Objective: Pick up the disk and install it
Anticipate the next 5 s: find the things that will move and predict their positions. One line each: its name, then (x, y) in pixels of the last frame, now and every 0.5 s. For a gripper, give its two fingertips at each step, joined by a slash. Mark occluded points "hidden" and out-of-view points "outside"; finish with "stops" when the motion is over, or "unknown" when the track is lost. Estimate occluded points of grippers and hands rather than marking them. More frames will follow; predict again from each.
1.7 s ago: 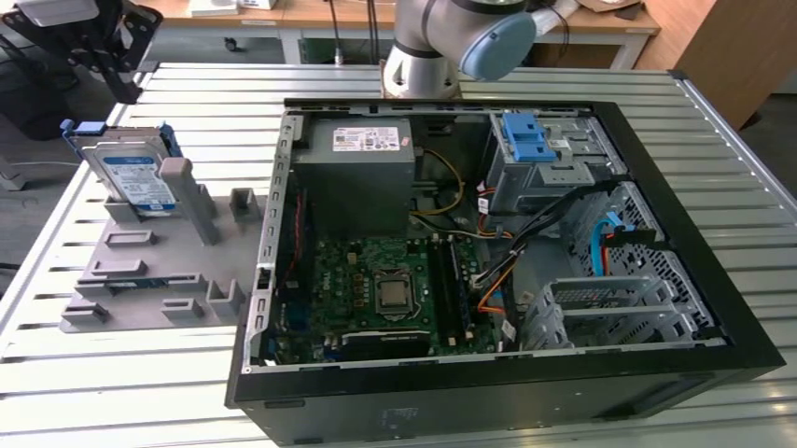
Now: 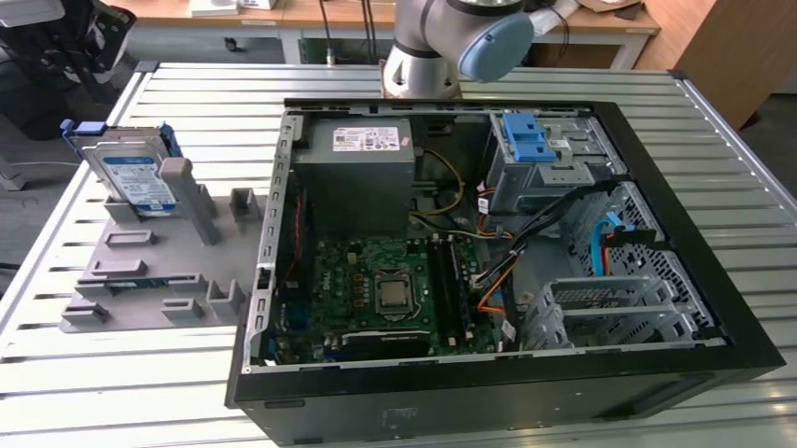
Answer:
gripper: (109, 101)/(108, 101) (103, 101)/(102, 101) (97, 102)/(96, 102) (91, 102)/(90, 102) (83, 102)/(82, 102) (77, 103)/(76, 103) stops

